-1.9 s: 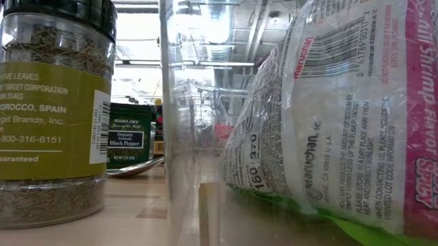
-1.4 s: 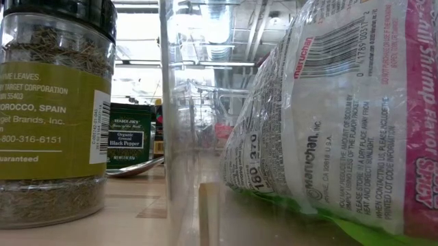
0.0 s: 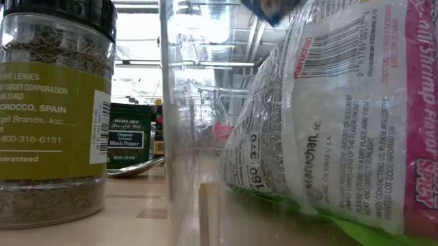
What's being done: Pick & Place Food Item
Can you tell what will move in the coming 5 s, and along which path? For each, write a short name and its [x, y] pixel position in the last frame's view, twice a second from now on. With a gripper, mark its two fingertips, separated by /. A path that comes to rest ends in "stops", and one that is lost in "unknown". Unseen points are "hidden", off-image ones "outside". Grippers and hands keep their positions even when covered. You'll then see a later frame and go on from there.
blue and yellow ramen packet: [272, 3] [268, 25] [263, 47] [259, 70] [254, 88] [249, 106] [243, 119] stops
robot's right gripper: outside outside outside [303, 22]/[303, 22] [297, 37]/[299, 39] [295, 40]/[297, 43] [282, 42]/[291, 52] outside/[280, 3] outside outside outside

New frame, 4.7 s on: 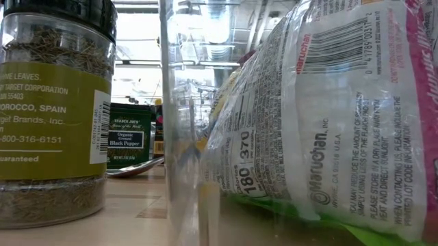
robot's left gripper: outside [75, 39]/[68, 23] [33, 107]/[31, 105] [87, 74]/[87, 74] [144, 53]/[144, 53] [146, 70]/[146, 70] [130, 81]/[130, 81] [130, 81]/[130, 81] [125, 85]/[127, 75] [133, 89]/[138, 78] [133, 114]/[138, 105]

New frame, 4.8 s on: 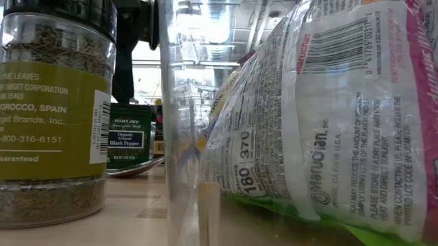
green black pepper tin: [126, 137] [125, 137] [125, 137] [125, 137] [126, 136] [133, 134] [141, 126] [142, 109] [155, 55] [178, 15] [191, 23]
robot's left gripper: [128, 108]/[132, 100] [127, 121]/[131, 114] [125, 129]/[129, 124] [126, 129]/[128, 125] [126, 128]/[128, 125] [136, 125]/[139, 120] [140, 123]/[143, 117] [141, 118]/[145, 112] [150, 43]/[153, 26] [168, 9]/outside [182, 25]/[187, 14]

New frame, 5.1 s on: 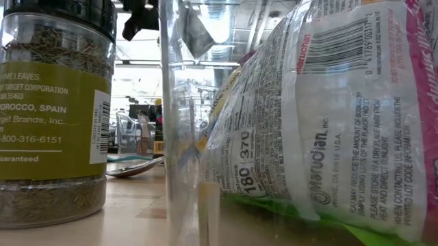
green black pepper tin: [192, 27] [186, 46] [174, 70] [157, 92] [151, 118] [149, 132] [149, 136] stops
robot's left gripper: [183, 31]/[189, 21] [183, 53]/[189, 45] [169, 73]/[173, 70] [151, 88]/[154, 87] [153, 108]/[154, 108] [152, 124]/[153, 124] [154, 125]/[155, 126] [154, 126]/[155, 126] [153, 126]/[155, 126] [153, 125]/[155, 125] [155, 103]/[159, 101]

